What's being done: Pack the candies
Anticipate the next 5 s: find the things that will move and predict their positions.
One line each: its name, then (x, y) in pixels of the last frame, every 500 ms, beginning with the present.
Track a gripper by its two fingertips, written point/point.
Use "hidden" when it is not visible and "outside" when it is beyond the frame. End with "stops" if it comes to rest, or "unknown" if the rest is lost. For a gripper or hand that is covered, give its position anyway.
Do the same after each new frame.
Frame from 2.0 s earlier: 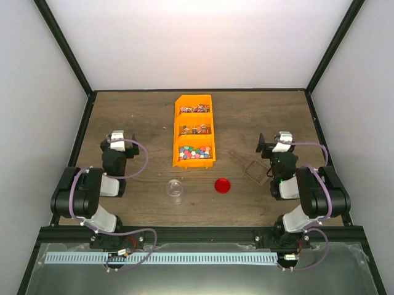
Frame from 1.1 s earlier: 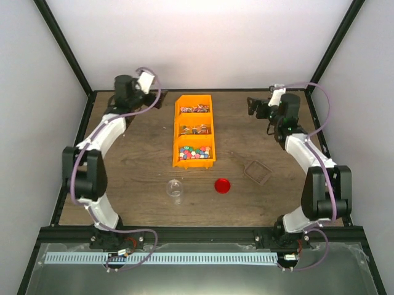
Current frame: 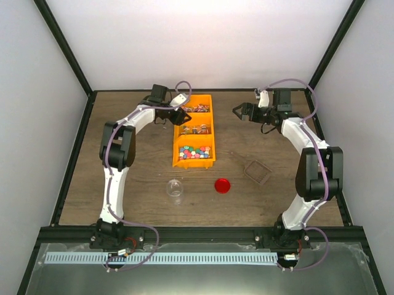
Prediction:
orange three-compartment candy bin: (194, 131) (202, 128) (202, 130) (200, 129) (199, 130) (196, 130) (193, 128) stops
robot's left gripper: (184, 112)/(190, 118) (185, 113)/(189, 117) (181, 120)/(185, 123) (179, 123)/(183, 125) (178, 125)/(182, 127) (176, 127)/(181, 128) (176, 128)/(180, 129) (172, 127)/(179, 127) (170, 123)/(183, 124) (175, 125)/(179, 126) (176, 124)/(180, 125)
robot's right gripper: (234, 110)/(249, 113) (233, 112)/(248, 114) (233, 111)/(247, 115) (236, 109)/(251, 113) (236, 114)/(250, 118) (235, 117)/(249, 120) (236, 117)/(250, 121) (237, 118)/(253, 122) (237, 121)/(253, 126) (239, 123)/(252, 128) (240, 123)/(254, 128)

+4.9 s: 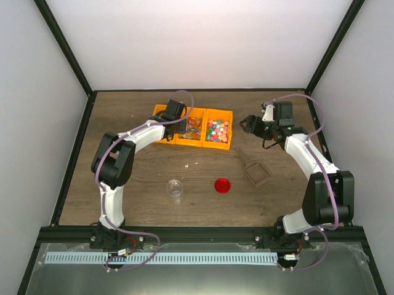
robot's left gripper: (176, 124)/(180, 125) (176, 124)/(180, 124) (176, 124)/(180, 124) (176, 122)/(179, 122) (175, 123)/(180, 122) (171, 123)/(185, 122) (170, 118)/(184, 117) (170, 122)/(183, 121) stops
robot's right gripper: (240, 123)/(253, 128) (243, 111)/(258, 115) (246, 121)/(253, 123) (245, 123)/(254, 126) (245, 126)/(257, 129) (242, 135)/(257, 139) (235, 143)/(251, 147) (234, 158)/(249, 160) (238, 158)/(250, 160) (242, 153)/(249, 154) (248, 148)/(251, 149)

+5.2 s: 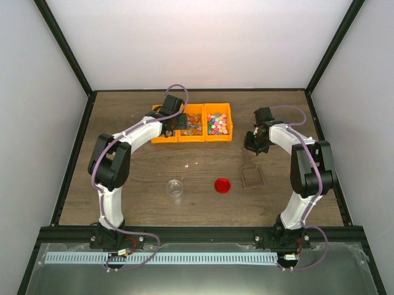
translucent brown scoop: (251, 172) (251, 172) (251, 172) (250, 172) (245, 170) (241, 165) (235, 163) (235, 163) (232, 161) (227, 157) (227, 155)
robot's left gripper: (170, 122)/(184, 121) (170, 122)/(184, 121) (170, 121)/(185, 121) (170, 121)/(185, 121) (171, 122)/(186, 122) (172, 122)/(187, 122) (173, 122)/(188, 122) (174, 123)/(189, 123) (176, 121)/(191, 120) (174, 122)/(192, 121) (198, 125)/(202, 125)
robot's right gripper: (248, 148)/(250, 149) (249, 146)/(253, 148) (243, 145)/(253, 148) (240, 153)/(250, 155) (243, 150)/(247, 152) (246, 148)/(249, 151) (243, 143)/(253, 152) (246, 160)/(253, 167) (237, 179)/(238, 179) (229, 168)/(229, 169) (249, 155)/(251, 157)

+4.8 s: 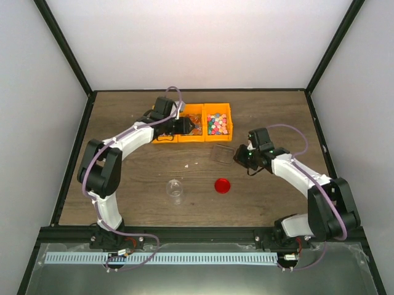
robot's left gripper: (185, 127)/(194, 126) (210, 134)/(211, 134) (212, 140)/(212, 140) (213, 147)/(214, 147) (214, 153)/(214, 153) (213, 155)/(213, 155) (212, 154)/(212, 154) (213, 153)/(213, 153) (213, 151)/(214, 151) (212, 151)/(215, 151) (210, 160)/(210, 160)
robot's right gripper: (235, 157)/(237, 158) (260, 151)/(264, 155) (256, 150)/(259, 153) (256, 152)/(258, 154) (254, 156)/(256, 158) (251, 152)/(261, 159) (241, 146)/(250, 153) (238, 146)/(244, 150) (239, 149)/(240, 150) (241, 157)/(242, 158) (247, 157)/(248, 159)

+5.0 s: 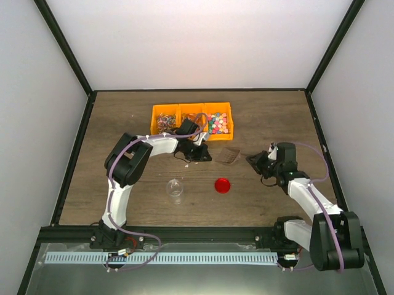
robot's left gripper: (211, 160)/(211, 160) (218, 154)/(218, 154) (222, 156)/(222, 156) (224, 158)/(224, 158) stops
robot's right gripper: (247, 158)/(248, 159) (248, 162)/(248, 163) (248, 162)/(248, 164) (246, 163)/(247, 164) (243, 163)/(251, 174) (239, 166)/(247, 175) (240, 160)/(245, 167) (240, 165)/(245, 172) (241, 167)/(244, 173) (242, 168)/(243, 171) (242, 168)/(243, 169)

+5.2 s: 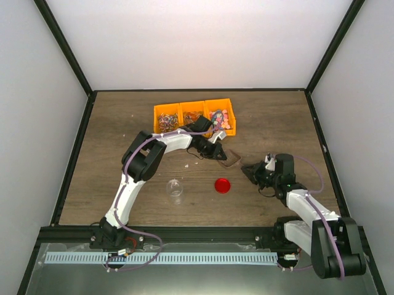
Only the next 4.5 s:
translucent brown scoop: (233, 160) (239, 148) (233, 131) (227, 115) (225, 115) (225, 112) (228, 118) (229, 123) (227, 122) (226, 119)
robot's left gripper: (224, 159)/(225, 159) (215, 154)/(216, 155) (190, 128)/(196, 129) (155, 122)/(174, 123) (153, 124)/(165, 124) (159, 125)/(161, 125) (159, 128)/(161, 128) stops
robot's right gripper: (243, 168)/(243, 169) (248, 156)/(249, 157) (245, 134)/(246, 135) (234, 118)/(234, 120) (230, 119)/(231, 121) (230, 114)/(230, 116) (236, 115)/(236, 117) (234, 127)/(235, 129) (230, 123)/(231, 125) (227, 116)/(228, 118)

